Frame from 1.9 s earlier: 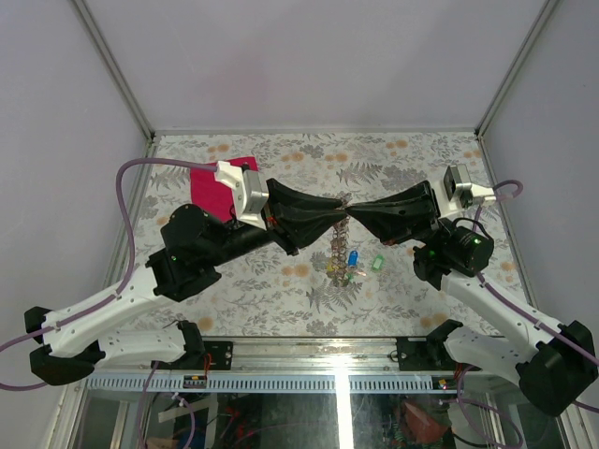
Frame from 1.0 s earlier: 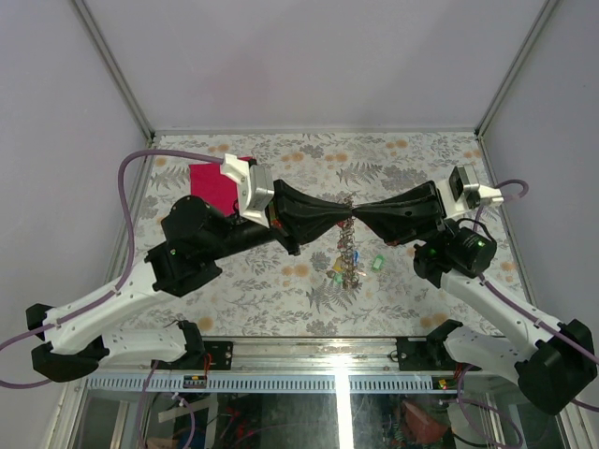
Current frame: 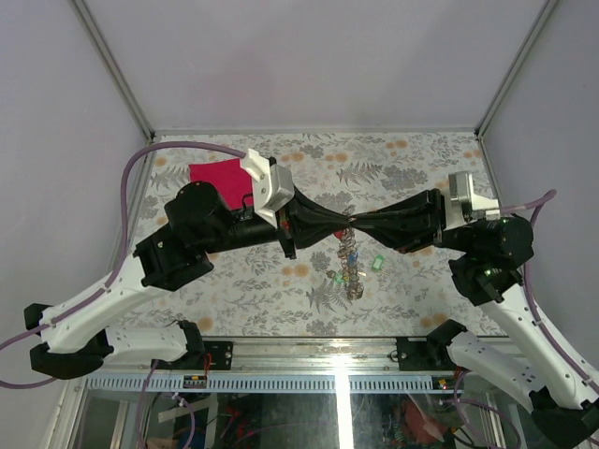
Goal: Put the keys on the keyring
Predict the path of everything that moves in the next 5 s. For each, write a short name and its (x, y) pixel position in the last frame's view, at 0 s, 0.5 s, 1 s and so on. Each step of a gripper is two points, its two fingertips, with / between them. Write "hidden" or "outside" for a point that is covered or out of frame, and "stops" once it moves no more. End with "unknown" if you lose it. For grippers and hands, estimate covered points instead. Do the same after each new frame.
large metal keyring with loops: (350, 254) (351, 263) (345, 266) (334, 262) (350, 254) (353, 253) (346, 251) (352, 250) (384, 256) stops
key with red tag: (341, 232) (335, 242) (336, 244) (331, 237) (339, 229) (342, 227) (347, 226) (367, 228) (399, 239) (412, 247) (410, 247)
robot's left gripper: (352, 221)/(352, 222) (351, 229)/(351, 230) (349, 235)/(349, 235) (326, 218)/(328, 224) (328, 219)/(329, 224) (329, 216)/(331, 224) (320, 211)/(323, 219) (318, 235)/(327, 244) (335, 251)/(346, 259) (336, 264)/(347, 269) (330, 269)/(341, 273)
robot's right gripper: (349, 220)/(349, 217) (347, 229)/(347, 227) (346, 235)/(346, 235) (339, 230)/(339, 230) (355, 216)/(355, 216) (357, 215)/(357, 215) (343, 211)/(343, 211) (366, 223)/(366, 223) (403, 224)/(403, 224) (410, 228)/(410, 228) (407, 230)/(407, 230)

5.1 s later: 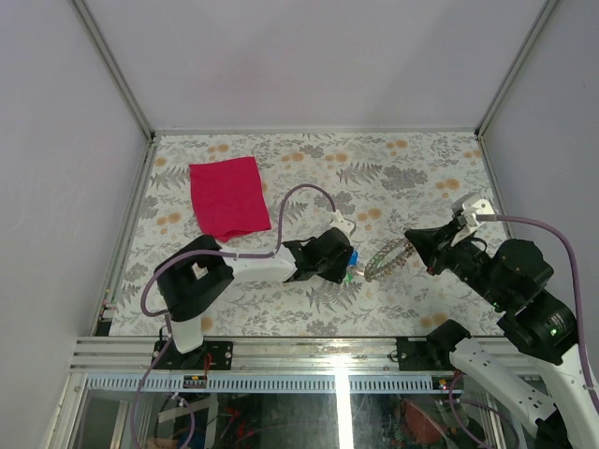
key with green tag: (341, 277) (341, 277) (341, 277) (341, 276) (342, 273) (342, 272) (343, 274) (344, 276) (341, 279) hidden (328, 255)
robot's left gripper: (332, 267)/(342, 272) (330, 266)/(339, 270) (322, 277)/(332, 279) (326, 271)/(336, 273) (330, 258)/(336, 259) (325, 254)/(332, 256) (329, 257)/(342, 262) (331, 261)/(341, 266) (336, 263)/(340, 265) (335, 263)/(336, 263) (332, 256)/(332, 256)

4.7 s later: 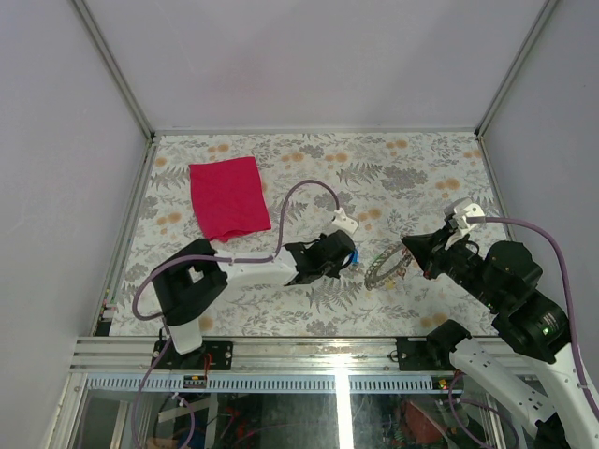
large metal keyring with loops: (387, 264) (378, 266) (350, 255) (334, 251) (326, 249) (325, 246) (329, 244) stops
key with red tag: (406, 254) (396, 255) (360, 230) (335, 227) (330, 225) (330, 227) (334, 226) stops
key with green tag: hidden (328, 255) (311, 217) (307, 205) (312, 206) (303, 203) (305, 209) (318, 224) (326, 229) stops
robot's left gripper: (334, 261)/(334, 261) (331, 237)/(331, 237) (313, 199)/(313, 199) (311, 186)/(311, 186) (311, 184)/(311, 184) (307, 177)/(307, 177) (309, 187)/(309, 188) (325, 204)/(325, 205) (333, 211)/(333, 211) stops
robot's right gripper: (403, 238)/(403, 238) (391, 239)/(391, 239) (362, 226)/(362, 226) (338, 223)/(338, 223) (328, 217)/(328, 217) (320, 218)/(320, 218) (331, 222)/(331, 222) stops

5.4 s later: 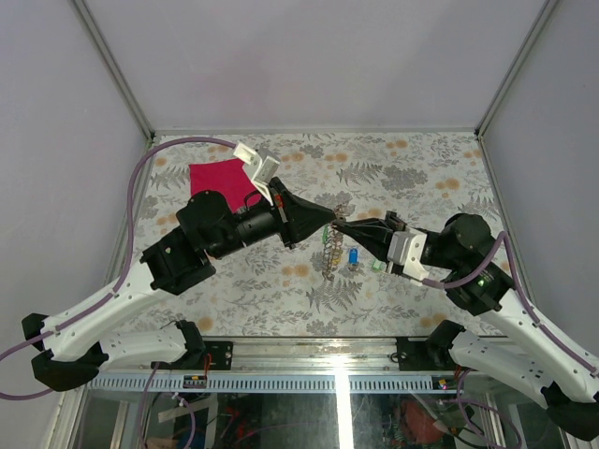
large metal keyring with loops: (333, 243) (336, 244) (336, 246) (332, 251) (335, 254) (346, 251) (343, 251) (332, 259) stops
key with red tag: (337, 225) (339, 226) (340, 228) (335, 231) (339, 228) (345, 233) (360, 255) (345, 247) (339, 259) (329, 241) (331, 242)
key with green tag: (326, 233) (327, 233) (328, 234) (327, 234) (328, 230) (327, 226) (334, 226) (329, 235) (324, 241) stops
robot's left gripper: (335, 214)/(335, 214) (335, 213)/(336, 214) (340, 216)/(340, 216) (340, 214)/(340, 214) (340, 209)/(340, 209) (335, 207)/(337, 210) (320, 211)/(325, 219) (320, 210)/(324, 225) (316, 209)/(320, 227) (332, 225)/(333, 233) (331, 229)/(331, 234)
robot's right gripper: (334, 224)/(334, 224) (336, 225)/(336, 225) (337, 226)/(337, 226) (337, 226)/(337, 226) (340, 221)/(340, 221) (347, 214)/(347, 214) (349, 214)/(349, 214) (344, 220)/(344, 220) (334, 231)/(334, 231) stops

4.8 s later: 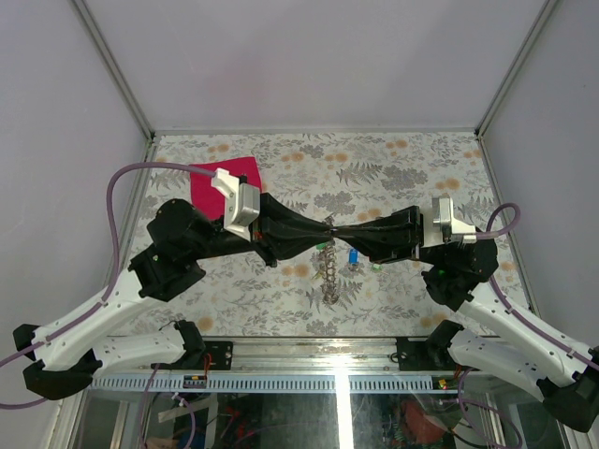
large metal keyring with loops: (329, 261) (334, 264) (330, 265) (327, 268) (330, 267) (330, 265) (336, 265) (338, 262) (335, 262) (334, 278) (333, 293)
key with red tag: (329, 241) (333, 241) (328, 237) (326, 235) (334, 239) (333, 241) (333, 244) (317, 248) (302, 257) (305, 266) (309, 276)
key with green tag: (322, 245) (323, 244) (326, 239) (327, 240) (330, 241) (330, 242) (328, 245) (321, 248) (315, 254) (315, 268) (316, 281)
robot's left gripper: (332, 229)/(332, 234) (330, 228)/(331, 236) (330, 226)/(332, 241) (330, 227)/(332, 240) (332, 231)/(333, 237) (334, 231)/(335, 235) (335, 232)/(335, 232) (332, 233)/(332, 233) (322, 243)/(322, 243) (322, 264)/(322, 265) (326, 271)/(326, 271)
robot's right gripper: (334, 229)/(334, 229) (334, 229)/(334, 229) (334, 231)/(334, 231) (334, 233)/(334, 233) (336, 231)/(336, 231) (335, 231)/(335, 231) (337, 231)/(337, 230) (347, 233)/(348, 225) (340, 252)/(341, 238) (335, 262)/(334, 250) (327, 267)/(326, 260)

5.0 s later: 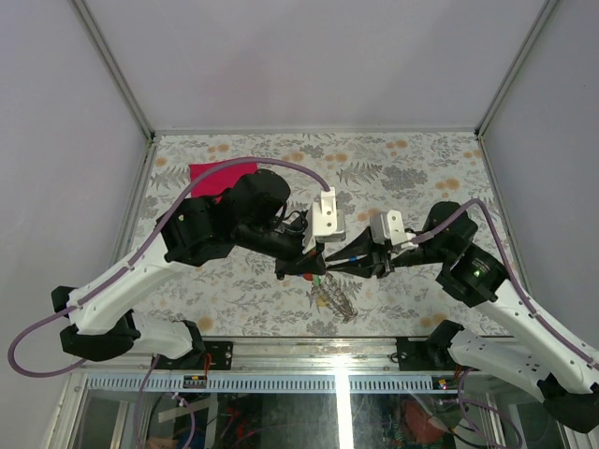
large metal keyring with loops: (333, 293) (331, 292) (331, 290) (331, 288) (336, 294) (336, 292) (336, 290) (334, 289) (333, 286) (338, 276) (342, 267)
key with red tag: (309, 276) (310, 272) (310, 269) (311, 265) (314, 270) (317, 272) (319, 274) (323, 273) (326, 269) (322, 261) (319, 253)
key with green tag: (316, 281) (317, 279) (318, 276) (320, 273) (323, 279) (323, 279) (323, 280) (323, 279) (324, 276) (326, 268) (328, 259)
robot's left gripper: (326, 271)/(326, 272) (323, 266)/(323, 268) (312, 252)/(314, 266) (317, 255)/(318, 274) (326, 260)/(325, 280) (330, 264)/(329, 283) (327, 269)/(327, 277) (326, 272)/(326, 273) (327, 264)/(327, 264) (328, 251)/(328, 251) (330, 241)/(330, 242)
robot's right gripper: (327, 267)/(326, 260) (326, 265)/(326, 265) (325, 257)/(325, 257) (331, 261)/(331, 261) (331, 266)/(331, 266) (332, 266)/(332, 266) (334, 266)/(334, 266) (335, 266)/(335, 266) (335, 255)/(335, 255) (337, 241)/(337, 241) (339, 231)/(339, 231)

